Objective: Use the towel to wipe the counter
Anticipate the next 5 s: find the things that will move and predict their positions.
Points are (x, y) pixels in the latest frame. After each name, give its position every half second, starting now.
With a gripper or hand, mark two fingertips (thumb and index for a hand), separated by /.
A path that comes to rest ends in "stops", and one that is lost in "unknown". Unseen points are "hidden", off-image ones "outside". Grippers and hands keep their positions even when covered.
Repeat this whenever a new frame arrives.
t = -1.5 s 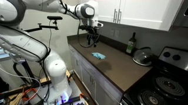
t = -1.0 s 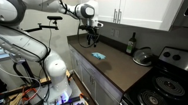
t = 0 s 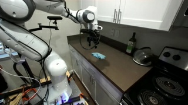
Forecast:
human hand: outside outside (18, 28)/(22, 29) (17, 29)/(21, 31) (22, 38)/(26, 41) (16, 31)/(20, 33) stops
gripper: (96, 48)/(90, 46) (96, 49)/(91, 47) (96, 50)/(91, 48) (98, 51)/(93, 49) (101, 52)/(95, 51) (102, 55)/(97, 54) (103, 55)/(97, 54) (102, 56)/(98, 55) (101, 57)/(100, 56) (100, 57)/(100, 57) (98, 56)/(98, 56)

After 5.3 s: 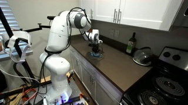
light blue towel: (96, 54) (96, 53) (96, 52) (101, 52) (108, 53) (113, 55) (116, 58) (115, 61) (110, 62) (103, 61) (97, 60)
human hand: (17, 29)/(21, 32) (23, 30)/(27, 32) (29, 30)/(32, 33) (32, 32)/(35, 33) (31, 35)/(34, 37) (25, 40)/(29, 43) (19, 40)/(23, 43) (13, 39)/(16, 41) (7, 36)/(11, 38) (4, 32)/(8, 34) (4, 29)/(8, 31)
gripper: (96, 55)/(96, 55) (95, 54)/(95, 54) (97, 52)/(96, 52) (101, 51)/(101, 51) (107, 53)/(107, 52) (113, 55)/(113, 55) (117, 57)/(117, 57) (116, 60)/(116, 60) (110, 63)/(110, 63) (103, 62)/(103, 62) (98, 60)/(98, 60)

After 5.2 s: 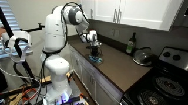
light blue towel: (95, 59) (93, 58) (92, 56) (96, 56) (101, 57) (107, 58) (108, 58) (105, 58) (101, 57) (97, 56) (94, 55)
human hand: (4, 27)/(8, 29) (9, 27)/(13, 29) (14, 27)/(18, 28) (16, 29)/(20, 30) (15, 31)/(19, 33) (15, 34)/(19, 36) (12, 34)/(16, 36) (7, 31)/(11, 33) (6, 28)/(11, 30) (9, 26)/(13, 28) (9, 24)/(14, 26)
gripper: (96, 59)/(96, 59) (93, 58)/(93, 58) (92, 56)/(92, 56) (95, 55)/(95, 55) (102, 55)/(102, 55) (108, 57)/(107, 57) (108, 58)/(108, 58) (106, 58)/(105, 58) (101, 57)/(101, 57) (97, 56)/(96, 56) (94, 55)/(94, 55)

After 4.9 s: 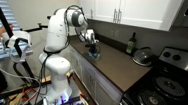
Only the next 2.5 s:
human hand: (9, 25)/(14, 26) (7, 22)/(12, 23) (6, 19)/(11, 20) (2, 19)/(6, 21) outside outside
gripper: (94, 55)/(94, 55) (94, 56)/(93, 56) (96, 55)/(91, 55) (97, 51)/(91, 51) (98, 47)/(92, 47) (99, 45)/(94, 44)

